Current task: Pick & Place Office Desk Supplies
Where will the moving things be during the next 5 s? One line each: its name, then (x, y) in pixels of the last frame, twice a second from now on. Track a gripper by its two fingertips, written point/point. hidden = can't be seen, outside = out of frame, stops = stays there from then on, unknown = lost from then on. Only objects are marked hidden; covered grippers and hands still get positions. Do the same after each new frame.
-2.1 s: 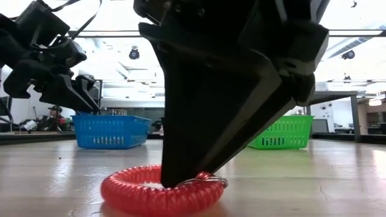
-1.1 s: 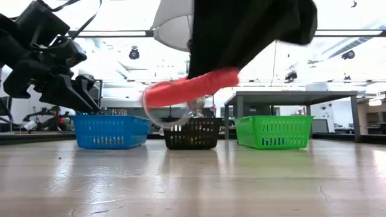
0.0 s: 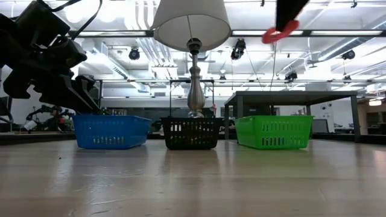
robot's right gripper: (279, 32)/(280, 32) (283, 69)/(285, 69) (266, 115)/(269, 114) (268, 132)/(271, 132) (262, 131)/(271, 129) (260, 102)/(268, 103) (267, 79)/(275, 83) (287, 82)/(291, 86) (293, 75)/(288, 76) (295, 109)/(288, 105) (287, 126)/(281, 122)

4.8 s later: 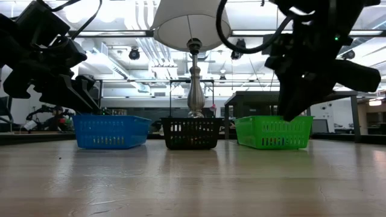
green plastic basket: (274, 132) (275, 132) (276, 131) (280, 113) (295, 78) (308, 57) (320, 48) (328, 56) (321, 63) (317, 71) (314, 81)
robot's right gripper: (287, 120)/(281, 117) (287, 131)/(283, 128) (286, 132)/(285, 132) (288, 116)/(288, 116) (305, 74)/(305, 74) (322, 53)/(322, 53) (336, 37)/(336, 37) (339, 53)/(339, 53) (332, 61)/(332, 61) (327, 71)/(327, 71) (320, 79)/(320, 79)

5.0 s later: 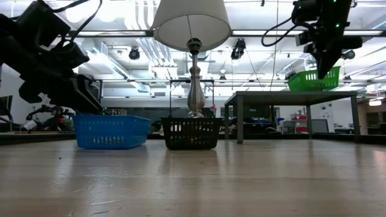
robot's right gripper: (320, 79)/(320, 79) (320, 79)/(319, 79) (323, 78)/(323, 78) (327, 83)/(326, 83) (328, 83)/(324, 83) (324, 71)/(321, 71) (314, 57)/(312, 59) (285, 64)/(281, 67) (268, 71)/(265, 72) (238, 85)/(236, 84) (218, 112)/(215, 109)

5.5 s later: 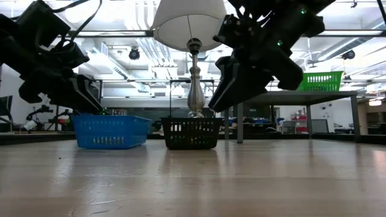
black plastic basket: (191, 133) (191, 133) (191, 133) (191, 133) (193, 129) (207, 121) (220, 110) (232, 87) (246, 73) (263, 68) (279, 64)
robot's right gripper: (214, 111)/(210, 108) (216, 115)/(212, 112) (210, 132)/(206, 127) (207, 129)/(204, 126) (206, 125)/(206, 125) (218, 110)/(218, 110) (232, 105)/(232, 105) (247, 79)/(247, 79) (260, 39)/(260, 39) (289, 37)/(289, 37) (294, 51)/(294, 51)

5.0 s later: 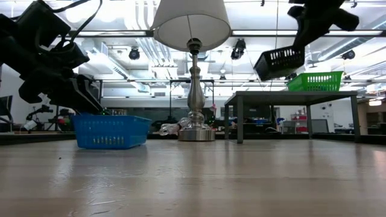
black plastic basket: (279, 64) (274, 75) (272, 80) (273, 83) (277, 84) stops
robot's right gripper: (294, 51)/(294, 51) (284, 66)/(284, 66) (279, 73)/(279, 72) (284, 78)/(284, 77) (288, 78)/(288, 78) (291, 78)/(290, 78) (290, 77)/(287, 76) (288, 72)/(286, 71) (275, 55)/(272, 55) (253, 40)/(249, 41) (215, 48)/(213, 49)

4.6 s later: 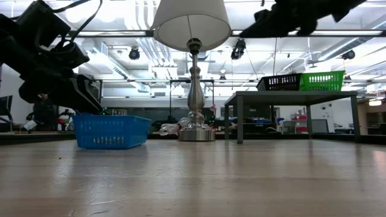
blue plastic basket: (112, 131) (112, 131) (112, 131) (112, 131) (112, 131) (112, 131) (115, 131) (116, 130) (116, 129) (135, 128) (169, 125)
robot's right gripper: (244, 37)/(241, 38) (207, 49)/(206, 50) (171, 57)/(173, 58) (125, 72)/(130, 73) (114, 105)/(118, 103) (118, 113)/(123, 111) (122, 117)/(125, 115) (125, 117)/(125, 116) (132, 116)/(132, 116) (160, 120)/(160, 120) (195, 108)/(195, 108)

